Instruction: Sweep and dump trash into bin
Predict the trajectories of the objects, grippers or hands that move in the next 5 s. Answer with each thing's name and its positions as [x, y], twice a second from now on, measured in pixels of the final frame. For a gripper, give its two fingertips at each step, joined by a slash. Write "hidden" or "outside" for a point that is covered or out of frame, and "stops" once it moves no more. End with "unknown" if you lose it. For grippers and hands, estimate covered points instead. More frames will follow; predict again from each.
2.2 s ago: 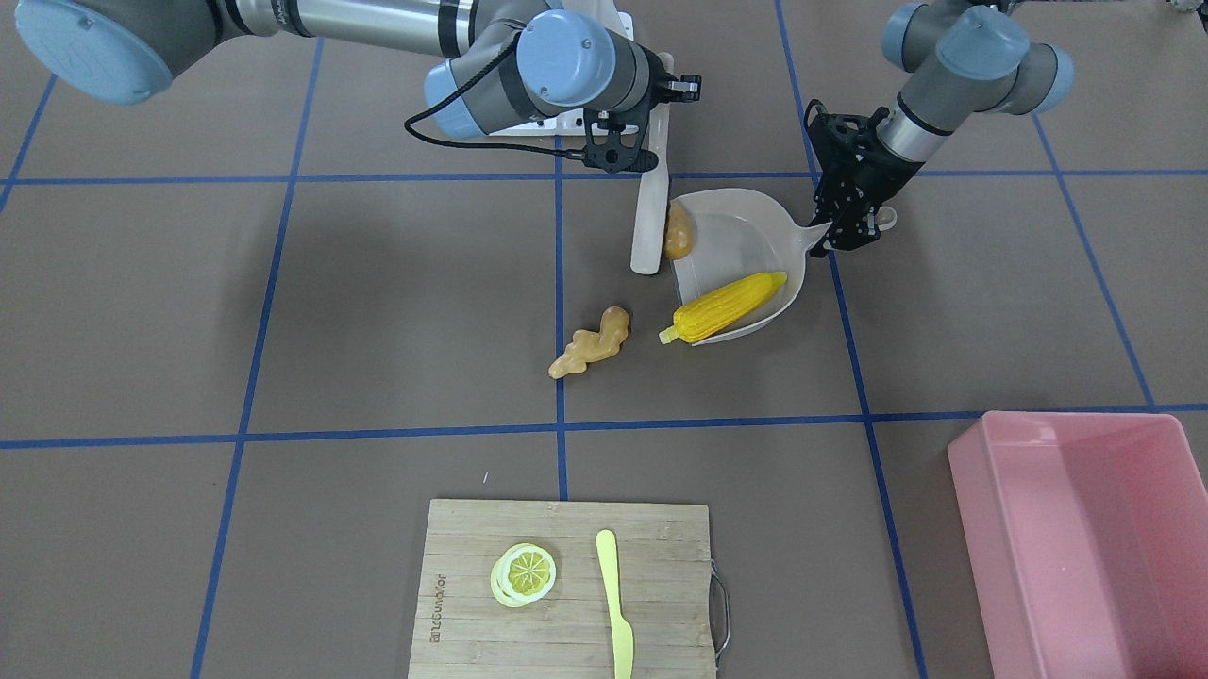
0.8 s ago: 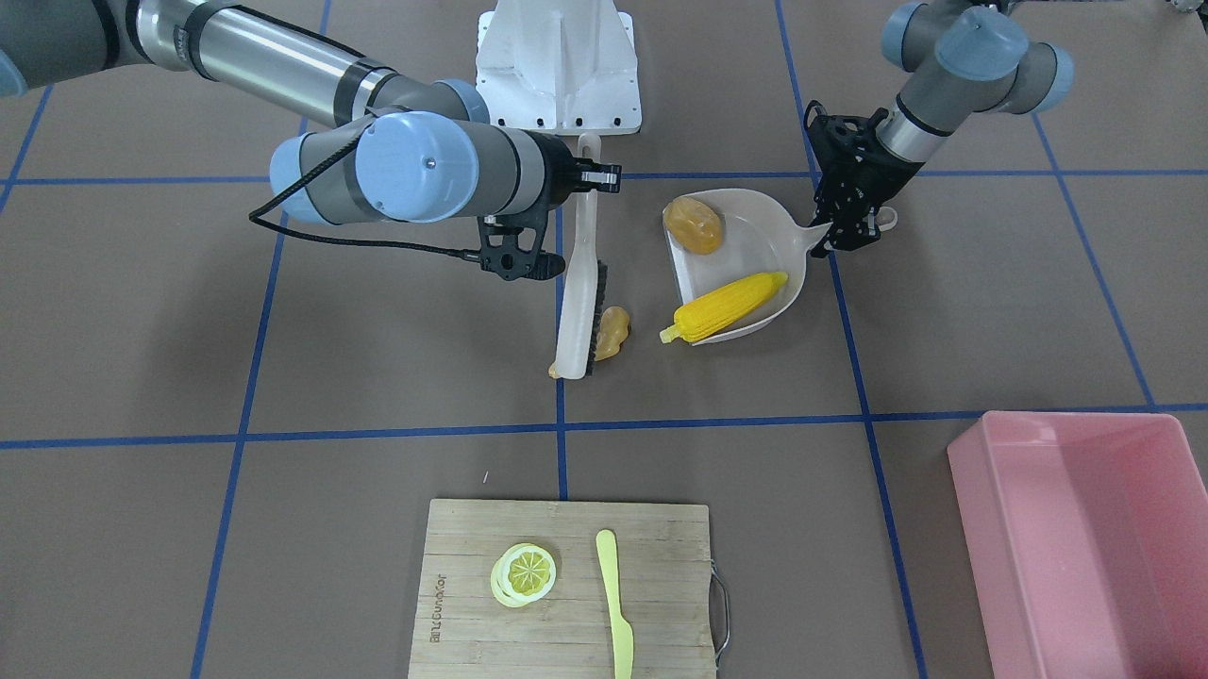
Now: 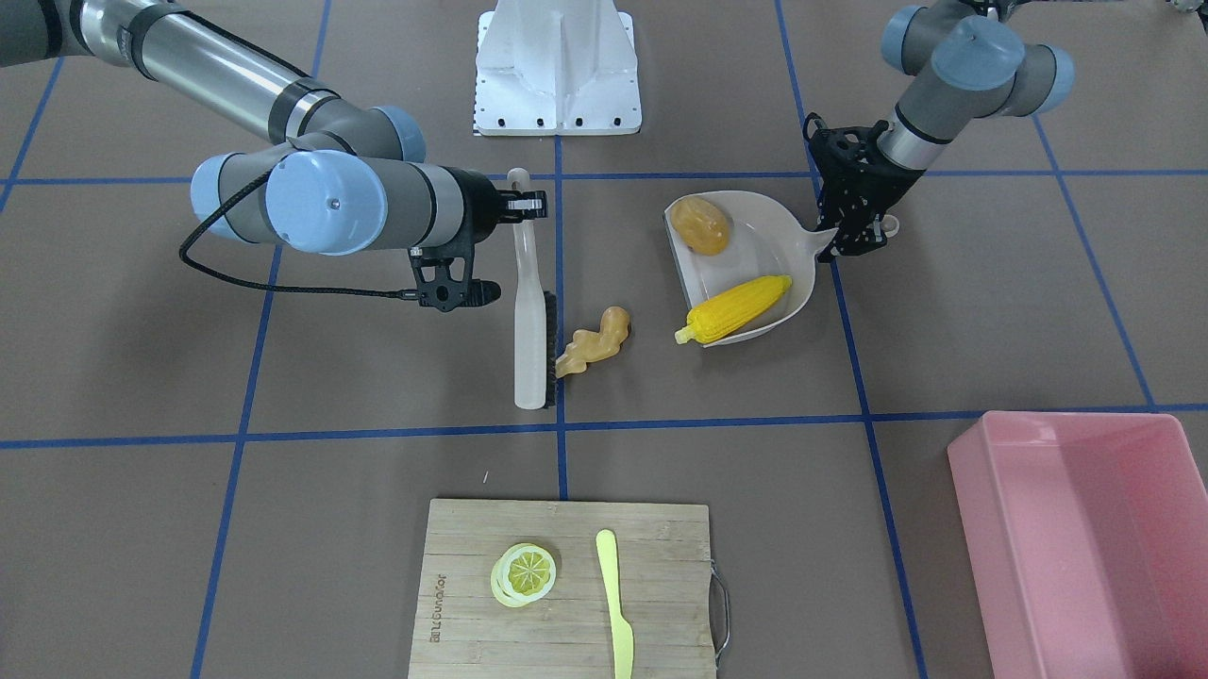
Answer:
white hand brush: [530, 313] [534, 328] [537, 342] [506, 313] [501, 321] [510, 347] [544, 330] [584, 302] [604, 288] [582, 304] [560, 320]
white dustpan: [753, 260] [754, 265] [755, 269] [749, 274] [745, 277] [741, 279] [741, 283] stops
yellow corn cob: [736, 309] [742, 315] [748, 321] [745, 325] [741, 328] [737, 330] [737, 334] stops
brown potato: [700, 226] [700, 233] [700, 240] [692, 247] [686, 250] [682, 252] [682, 257] stops
tan ginger root: [593, 343] [593, 343] [593, 343] [593, 343] [593, 343] [593, 343] [606, 335] [623, 324] [634, 317] stops
robot's right gripper: [544, 208]/[526, 210] [538, 210]/[520, 218] [524, 243]/[506, 253] [459, 215]/[441, 224] [455, 239]/[437, 247] [463, 266]/[445, 273] [502, 236]/[485, 243] [536, 214]/[519, 221] [569, 190]/[552, 198] [520, 214]/[502, 220] [531, 231]/[513, 235]

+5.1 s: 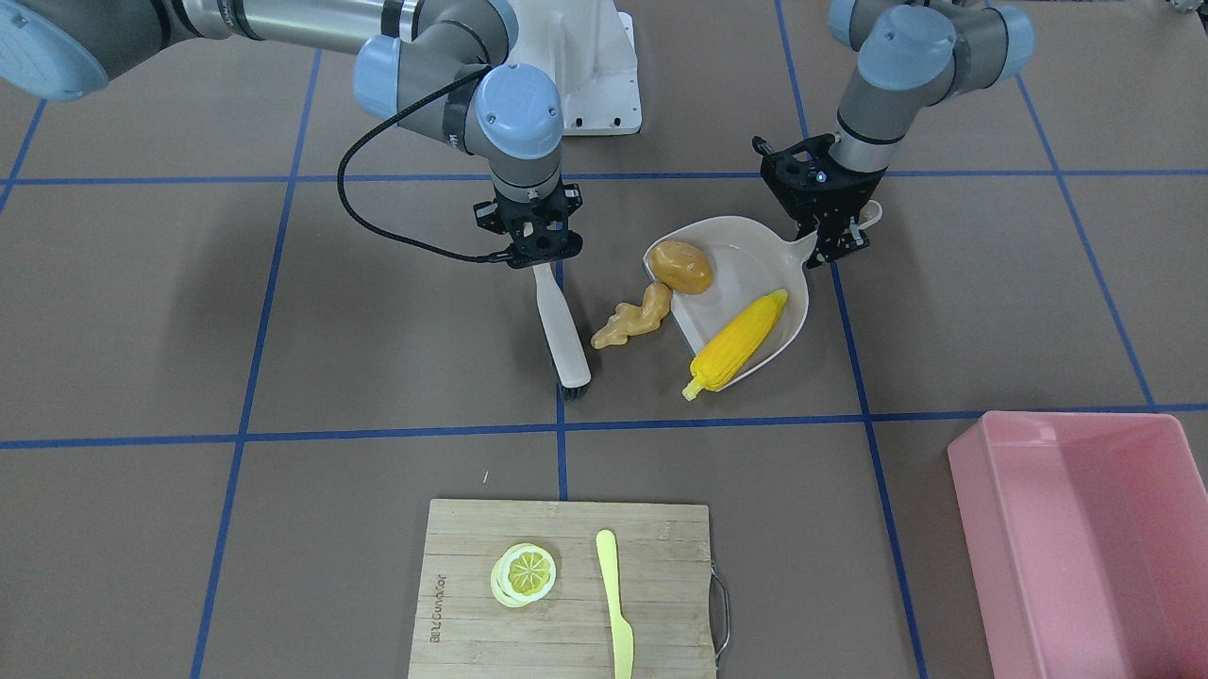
white hand brush: [557, 323] [596, 292] [625, 265] [647, 259] [651, 266] [632, 284] [614, 301] [650, 272] [666, 267] [628, 288] [562, 312]
tan ginger root: [634, 317] [662, 310] [686, 309] [692, 310] [692, 312] [689, 313] [687, 315] [718, 303] [732, 295] [723, 290] [713, 285]
robot's right gripper: [537, 230]/[520, 234] [587, 198]/[569, 201] [618, 172]/[600, 175] [638, 162]/[620, 165] [649, 173]/[631, 177] [610, 208]/[591, 213] [593, 209]/[576, 213] [632, 177]/[614, 181] [652, 168]/[634, 172] [625, 190]/[606, 194] [540, 200]/[520, 206]

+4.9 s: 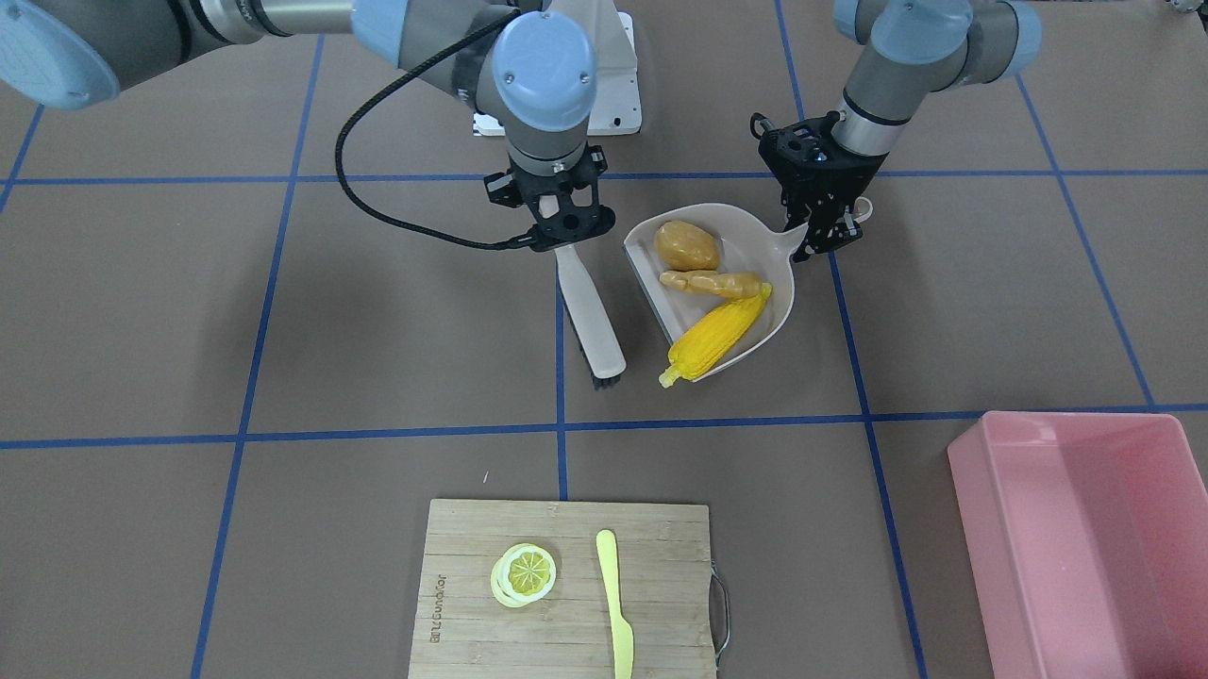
white hand brush: [585, 307] [409, 339] [240, 366] [148, 349] [56, 331] [19, 309] [15, 284] [24, 283] [31, 283] [36, 283] [47, 281]
white dustpan: [725, 283] [741, 294] [762, 306] [846, 335] [930, 364] [987, 377] [1026, 381] [1067, 372] [1079, 370] stops
yellow corn cob: [715, 334] [733, 339] [758, 346] [872, 377] [987, 408] [1054, 423] [1092, 426] [1138, 424] [1149, 422] [1137, 421] [1130, 421]
brown potato: [687, 247] [701, 248] [720, 252] [797, 290] [874, 329] [936, 351] [987, 364] [1070, 383] [1115, 459] [1133, 574] [1122, 595]
tan ginger root: [712, 285] [725, 288] [745, 293] [829, 328] [913, 364] [973, 384] [1018, 396] [1091, 412] [1122, 427] [1123, 441] hidden
robot's left gripper: [798, 261]/[787, 244] [802, 266]/[789, 249] [843, 283]/[825, 266] [927, 302]/[898, 287] [964, 301]/[935, 291] [975, 298]/[948, 289] [1016, 301]/[991, 293] [1065, 288]/[1048, 286] [1058, 289]/[1046, 290] stops
robot's right gripper: [557, 197]/[537, 203] [424, 229]/[402, 233] [270, 266]/[247, 266] [118, 265]/[96, 264] [67, 235]/[47, 235] [63, 213]/[44, 213] [59, 193]/[40, 192] [62, 190]/[44, 190] [69, 191]/[51, 191] [72, 191]/[53, 191] [78, 193]/[44, 194]

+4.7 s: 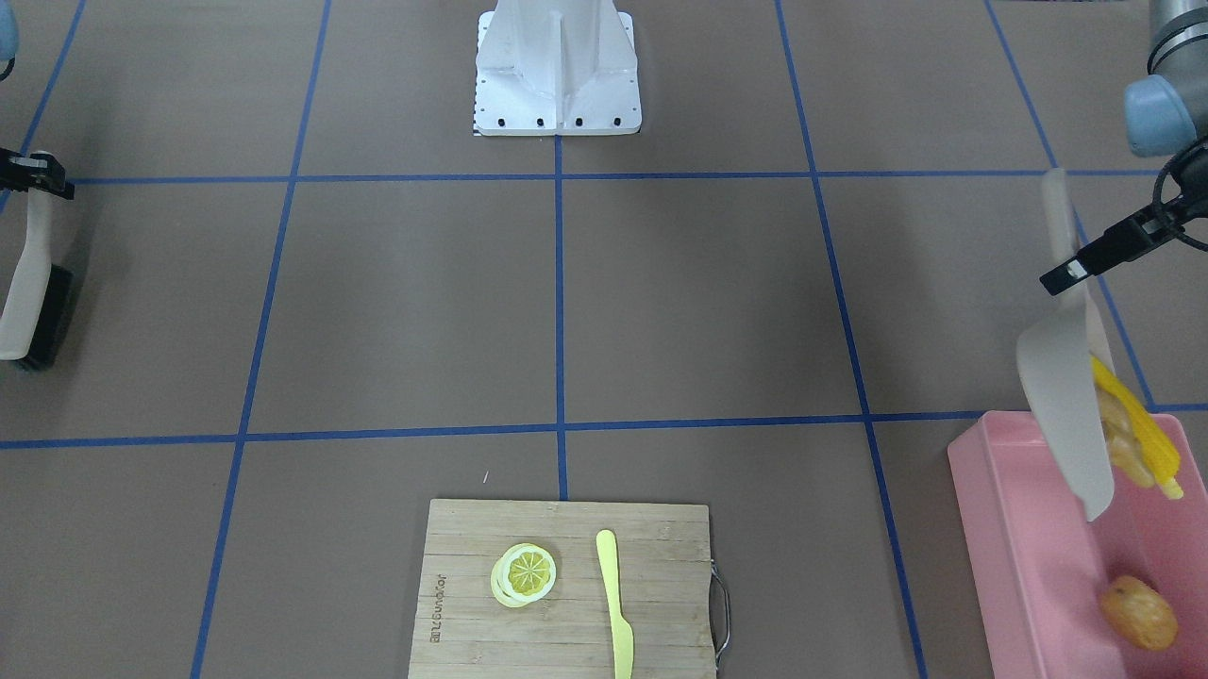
white dustpan: [1070, 373] [1080, 378] [1091, 384] [1102, 392] [1088, 401] [1074, 410] [1059, 418] [953, 385] [843, 349] [768, 323] [727, 305]
yellow corn cob: [1132, 421] [1128, 421] [1099, 442] [1054, 475] hidden hidden hidden hidden [1061, 483] stops
brown potato: [1138, 611] [1115, 588] [1105, 580] stops
tan ginger root: [1123, 445] hidden hidden [1102, 541] hidden hidden hidden hidden [1102, 541] stops
robot's left gripper: [1053, 285]/[1045, 289] [1054, 281]/[1049, 289] [1059, 286]/[1059, 299] [1070, 295]/[1072, 310] [1071, 295]/[1068, 303] [1076, 303]/[1064, 297] [1084, 331]/[1062, 310] [1063, 360]/[1039, 335] [972, 357]/[954, 332] [800, 312]/[793, 290] [761, 300]/[757, 280]
robot's right gripper: [72, 192]/[53, 192] [79, 194]/[42, 195] [83, 192]/[30, 195] [29, 205]/outside outside outside outside outside stops

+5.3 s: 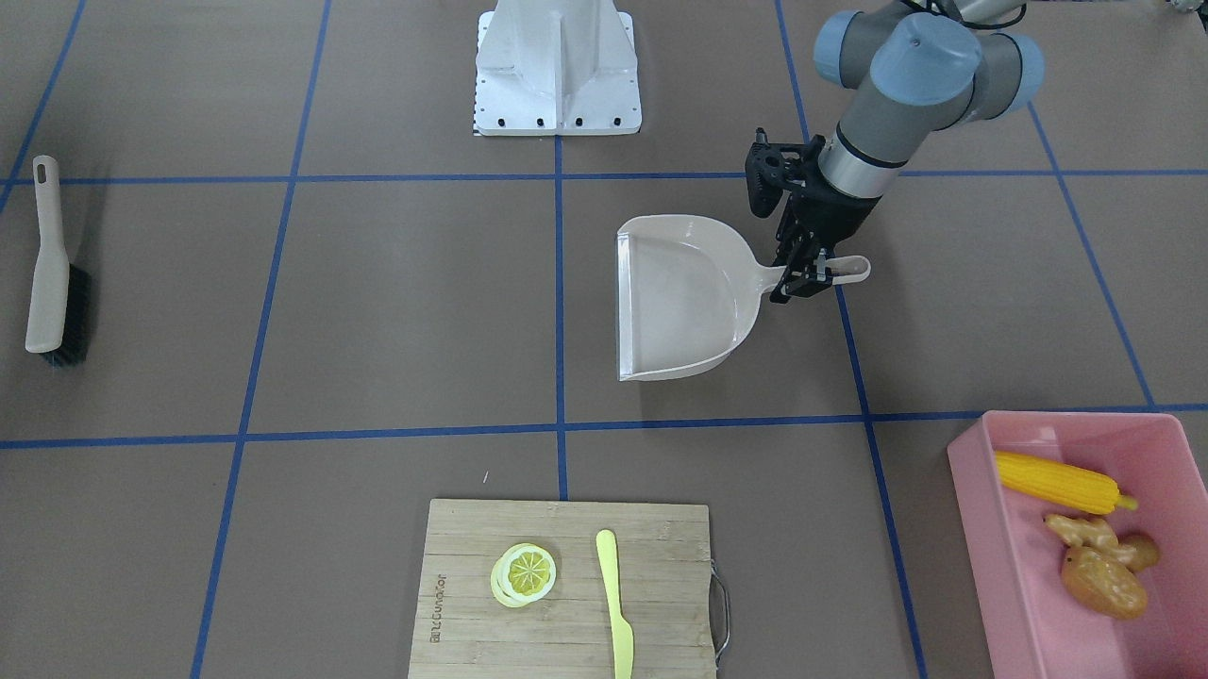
white dustpan: [698, 292] [693, 285] [684, 283] [675, 280] [669, 284] stops
robot's left gripper: [777, 302]/[774, 283] [770, 292]/[767, 273] [759, 284]/[756, 265] [746, 286]/[744, 267] [740, 289]/[738, 271] [739, 295]/[737, 277] [736, 293]/[734, 275] [735, 295]/[733, 277] [734, 299]/[732, 272] [743, 302]/[738, 257] [789, 319]/[774, 266]

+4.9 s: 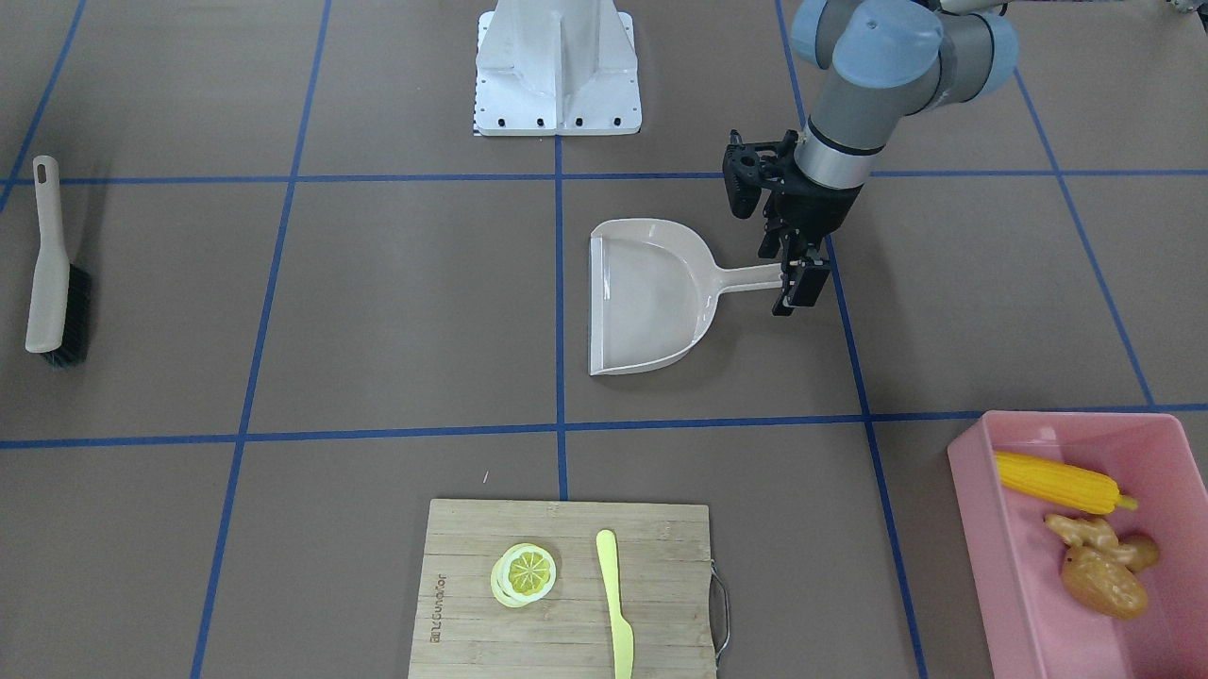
robot's left gripper: [779, 314]/[766, 261] [909, 357]/[871, 301] [1066, 366]/[986, 312] outside outside outside outside stops

